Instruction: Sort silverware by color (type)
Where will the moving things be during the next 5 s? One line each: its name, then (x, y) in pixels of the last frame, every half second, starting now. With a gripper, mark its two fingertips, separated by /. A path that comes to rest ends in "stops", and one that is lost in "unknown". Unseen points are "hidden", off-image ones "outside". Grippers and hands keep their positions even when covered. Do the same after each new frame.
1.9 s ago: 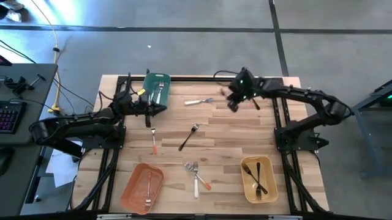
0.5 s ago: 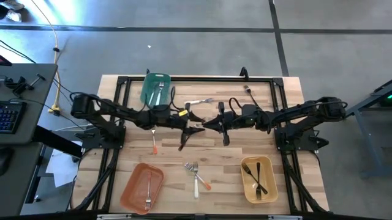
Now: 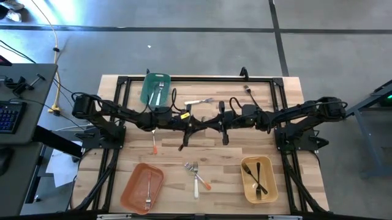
silver spoon: (203, 125) (197, 126) (161, 160) (142, 186) (143, 189) hidden hidden hidden (145, 185) stops
robot's left gripper: (208, 126)/(208, 128) (199, 129)/(199, 129) (157, 163)/(157, 163) (145, 181)/(144, 181) (146, 181)/(146, 182) (143, 175)/(143, 175) (144, 174)/(144, 174) (149, 175)/(147, 176) (161, 177)/(161, 177) (175, 151)/(175, 151) (176, 122)/(176, 122)
robot's right gripper: (203, 124)/(203, 124) (203, 117)/(204, 114) (204, 117)/(205, 114) (205, 116)/(205, 116) (205, 117)/(205, 116) (205, 117)/(205, 116) (205, 117)/(205, 117) (205, 118)/(206, 117) (206, 116)/(206, 116) (207, 110)/(207, 110) (209, 105)/(209, 105)

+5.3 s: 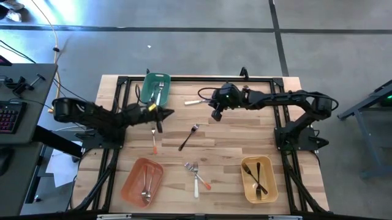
white-handled fork: (199, 101) (199, 101) (199, 101) (199, 101) (198, 101) (195, 106) (194, 107) (193, 108) (191, 110) stops
robot's left gripper: (175, 111)/(175, 111) (184, 101)/(184, 101) (192, 95)/(193, 99) (191, 98)/(192, 103) (188, 101)/(189, 105) (184, 109)/(184, 109) (183, 106)/(184, 108) (184, 109)/(186, 113) (184, 112)/(184, 112) (185, 109)/(185, 110) (191, 107)/(192, 111)
robot's right gripper: (209, 105)/(210, 103) (207, 102)/(207, 102) (208, 110)/(208, 110) (210, 109)/(210, 109) (209, 111)/(209, 111) (209, 111)/(209, 111) (208, 115)/(208, 115) stops

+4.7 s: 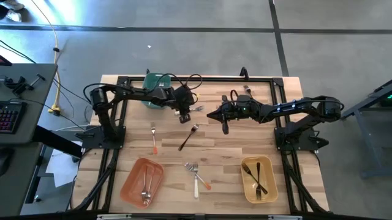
white-handled fork: (189, 111) (189, 111) (186, 112) (183, 113) (183, 114) (182, 114) (182, 111) (182, 104) stops
robot's left gripper: (189, 107)/(190, 110) (190, 108)/(191, 112) (186, 114)/(186, 114) (184, 108)/(184, 108) (186, 110)/(187, 113) (185, 114)/(185, 115) (189, 110)/(189, 110) (184, 93)/(184, 94) (183, 98)/(183, 100) (186, 99)/(185, 103) (184, 103)/(184, 104)

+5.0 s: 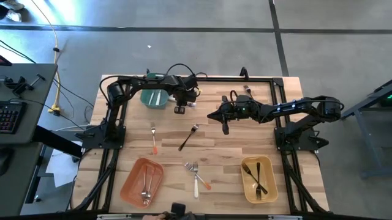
white-handled fork: (182, 102) (181, 103) (184, 100) (175, 90) (157, 86) (156, 92) stops
robot's left gripper: (184, 103)/(184, 104) (184, 105)/(184, 105) (188, 100)/(188, 101) (181, 89)/(181, 89) (161, 83)/(161, 83) (158, 87)/(158, 88) (162, 86)/(163, 87) (160, 107)/(161, 107) (161, 111)/(161, 111) stops
robot's right gripper: (207, 117)/(207, 117) (207, 117)/(207, 117) (207, 117)/(207, 117) (208, 117)/(208, 117) (208, 117)/(208, 117) (208, 116)/(208, 116) (218, 100)/(218, 100) (242, 93)/(246, 90) (251, 98)/(256, 96) (252, 98)/(256, 96) (249, 95)/(254, 93)

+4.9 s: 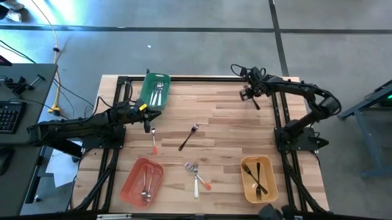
black fork: (252, 97) (249, 99) (235, 100) (206, 106) (194, 119) (192, 121) (192, 123) (178, 136) (161, 164) (176, 155) (190, 139)
robot's left gripper: (161, 112)/(162, 113) (161, 113)/(162, 113) (163, 122)/(163, 123) (167, 126)/(167, 128) (175, 120)/(176, 126) (194, 118)/(195, 126) (197, 124)/(197, 124) (182, 135)/(182, 135) (155, 166)/(155, 166) (182, 166)/(182, 166) (194, 140)/(194, 140)
robot's right gripper: (249, 94)/(254, 92) (248, 96)/(250, 96) (236, 101)/(236, 101) (205, 107)/(205, 107) (192, 120)/(192, 120) (192, 122)/(192, 122) (191, 121)/(191, 121) (193, 117)/(193, 112) (196, 113)/(196, 112) (198, 140)/(198, 136) (193, 139)/(194, 130)

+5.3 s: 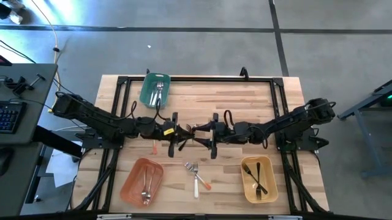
black fork: (190, 133) (190, 133) (190, 132) (192, 130) (201, 132) (221, 149) (241, 166) (254, 178) (256, 182) stops
robot's left gripper: (195, 136)/(195, 136) (195, 135)/(195, 135) (195, 133)/(195, 133) (195, 133)/(195, 133) (195, 132)/(195, 136) (194, 135)/(194, 135) (194, 135)/(194, 136) (192, 140)/(192, 141) (190, 161)/(190, 162) (196, 172)/(193, 176) (197, 169)/(194, 173)
robot's right gripper: (193, 138)/(194, 129) (192, 136)/(192, 128) (191, 133)/(191, 126) (188, 130)/(188, 128) (197, 128)/(197, 128) (233, 157)/(233, 157) (253, 174)/(253, 174) (258, 175)/(260, 173) (244, 157)/(245, 157) (227, 151)/(227, 151) (227, 150)/(227, 150)

